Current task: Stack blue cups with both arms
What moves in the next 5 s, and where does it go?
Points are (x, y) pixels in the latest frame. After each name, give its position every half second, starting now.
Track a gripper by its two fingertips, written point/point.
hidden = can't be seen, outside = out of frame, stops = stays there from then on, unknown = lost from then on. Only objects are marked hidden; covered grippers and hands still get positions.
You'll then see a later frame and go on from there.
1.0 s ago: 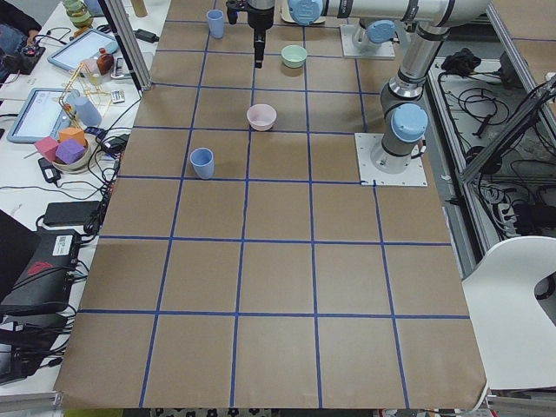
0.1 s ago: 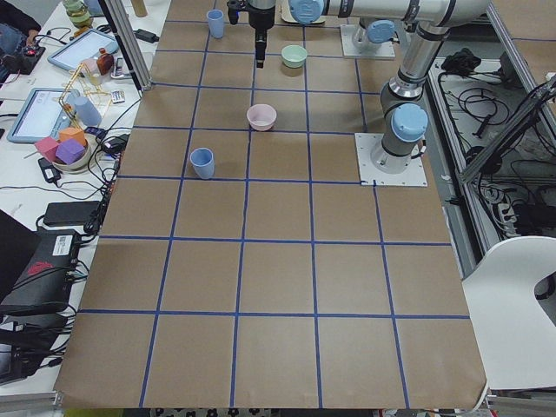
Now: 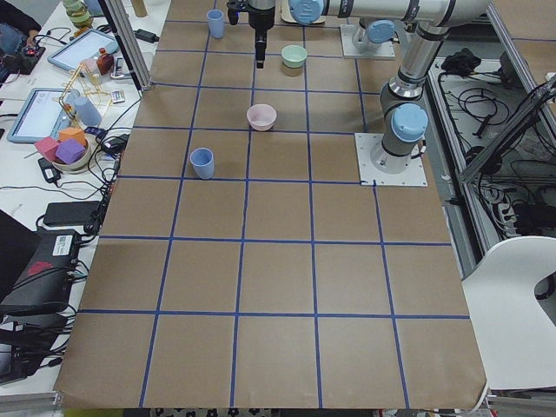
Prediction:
blue cup: (202, 163) (202, 163) (202, 163) (203, 163) (203, 163) (205, 157) (218, 113) (234, 86) (256, 82) (275, 79) (275, 79)
right gripper: (260, 69)/(261, 63) (242, 95)/(241, 89) (225, 121)/(221, 115) (213, 139)/(208, 134) (209, 147)/(204, 142) (207, 148)/(203, 143) (219, 103)/(217, 100) (235, 77)/(234, 73) (257, 73)/(256, 69) (275, 67)/(274, 63) (268, 50)/(265, 45)

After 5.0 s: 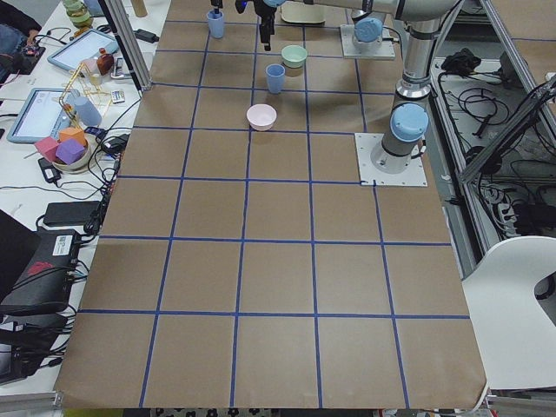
blue cup: (215, 23) (216, 23) (230, 26) (245, 28) (257, 36) (266, 48) (273, 58) (274, 63) (275, 69) stops
right gripper: (268, 50)/(265, 45) (258, 60)/(259, 55) stops
left gripper: (216, 14)/(217, 10) (217, 15)/(217, 11) (230, 16)/(231, 13) (245, 18)/(246, 15) (257, 26)/(258, 22) (267, 38)/(267, 34) (274, 46)/(274, 42) outside outside outside outside

